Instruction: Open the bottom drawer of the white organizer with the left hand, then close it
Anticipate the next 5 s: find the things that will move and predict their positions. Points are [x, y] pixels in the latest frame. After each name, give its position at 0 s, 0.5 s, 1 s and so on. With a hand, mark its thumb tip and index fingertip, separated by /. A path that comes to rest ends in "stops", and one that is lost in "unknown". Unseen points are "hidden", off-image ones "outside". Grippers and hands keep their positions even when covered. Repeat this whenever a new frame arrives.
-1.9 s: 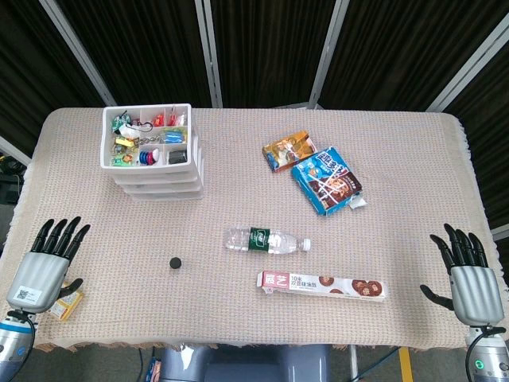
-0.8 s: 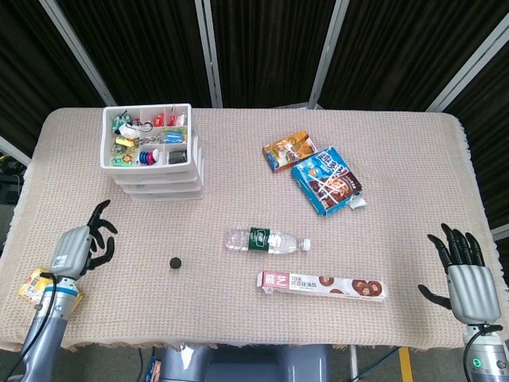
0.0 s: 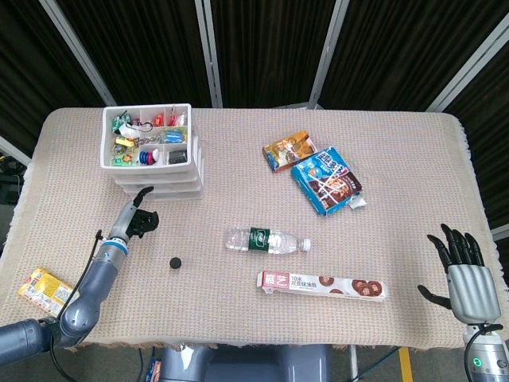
clear plastic bottom drawer: [164, 177] [164, 177] [164, 177] [164, 177] [164, 177] [164, 180] [161, 189] [161, 189] [161, 189] [161, 191] [160, 199]
left robot hand: [155, 213]/[152, 188] [165, 216]/[161, 192] [174, 213]/[173, 191] [169, 212]/[166, 189] [173, 212]/[175, 192] [173, 216]/[176, 197] [162, 228]/[173, 219] [145, 224]/[157, 213] [140, 219]/[149, 198] [140, 219]/[147, 199] [143, 227]/[150, 216]

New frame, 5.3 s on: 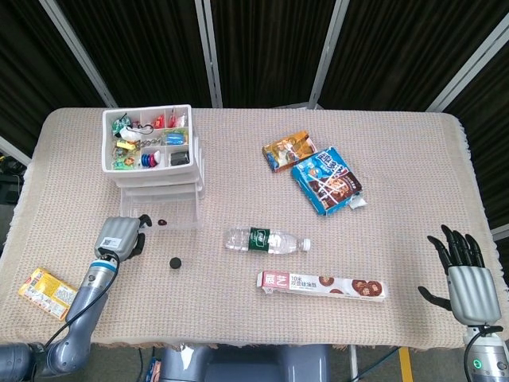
small black cap: [175, 263] [175, 263] [175, 263] [175, 263] [175, 263] [175, 263] [176, 262] [179, 255] [177, 223] [169, 205] [164, 215]
left robot hand: [142, 234]/[150, 224] [140, 235]/[149, 206] [149, 259]/[163, 219] [155, 277]/[170, 246] [164, 274]/[175, 250] [171, 272]/[180, 252] [175, 269]/[183, 254] [176, 262]/[184, 247] [174, 231]/[181, 214] [167, 215]/[173, 193] [163, 233]/[175, 200]

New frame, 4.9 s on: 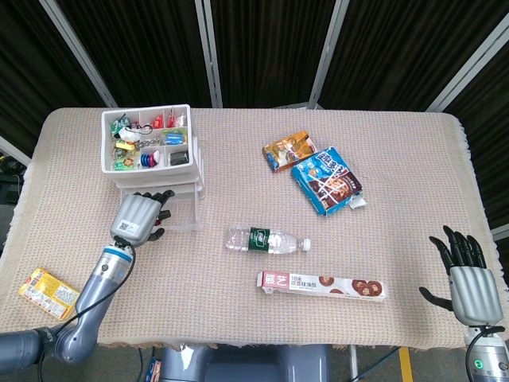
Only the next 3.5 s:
clear plastic bottom drawer: [160, 208] [160, 208] [160, 208] [159, 205] [159, 194] [162, 182] [164, 177] [164, 177]
small black cap: [164, 215] hidden [166, 219] [165, 215] [163, 203] [164, 193] hidden hidden
left robot hand: [163, 230]/[173, 193] [159, 250]/[177, 229] [154, 266]/[170, 256] [156, 261]/[171, 252] [160, 245]/[174, 235] [155, 230]/[169, 218] [147, 234]/[163, 212] [137, 261]/[161, 220]

